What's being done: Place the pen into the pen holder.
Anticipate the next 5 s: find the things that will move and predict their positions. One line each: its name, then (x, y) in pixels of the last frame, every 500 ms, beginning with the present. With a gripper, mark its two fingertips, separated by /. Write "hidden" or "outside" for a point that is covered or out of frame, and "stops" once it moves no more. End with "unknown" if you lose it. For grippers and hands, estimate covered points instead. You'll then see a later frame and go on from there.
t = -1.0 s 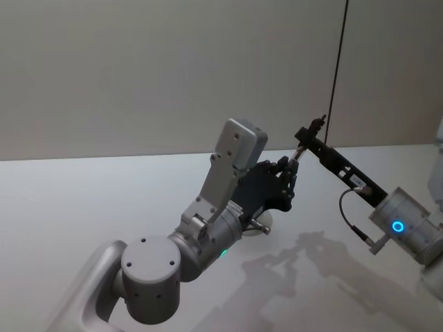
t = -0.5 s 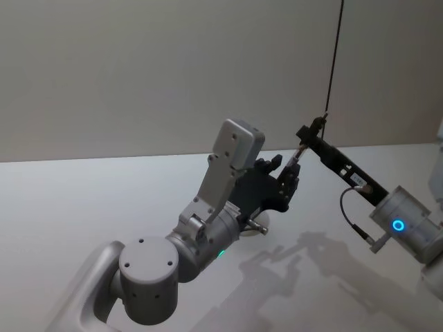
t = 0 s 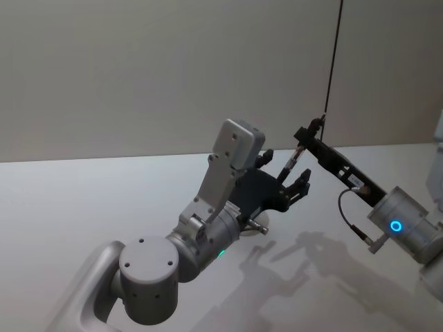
black pen: (300, 151) (300, 149) (299, 146) (298, 146) (298, 144) (300, 136) (298, 132) (293, 132) (287, 134) (280, 136) (273, 139)
robot's right gripper: (300, 132)/(302, 133) (300, 129)/(303, 129) (300, 125)/(303, 124) (297, 126)/(301, 124) (295, 125)/(299, 123) (301, 115)/(305, 113) (300, 111)/(304, 109) (296, 112)/(299, 110) (290, 114)/(294, 113) (278, 118)/(281, 116) (268, 118)/(272, 116)

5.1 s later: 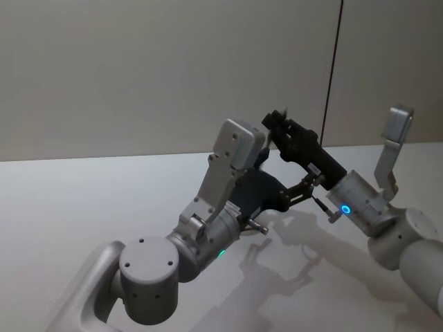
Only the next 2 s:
robot's right gripper: (267, 118)/(272, 115) (261, 118)/(276, 110) (261, 120)/(283, 108) (269, 118)/(291, 106) (275, 117)/(298, 105)

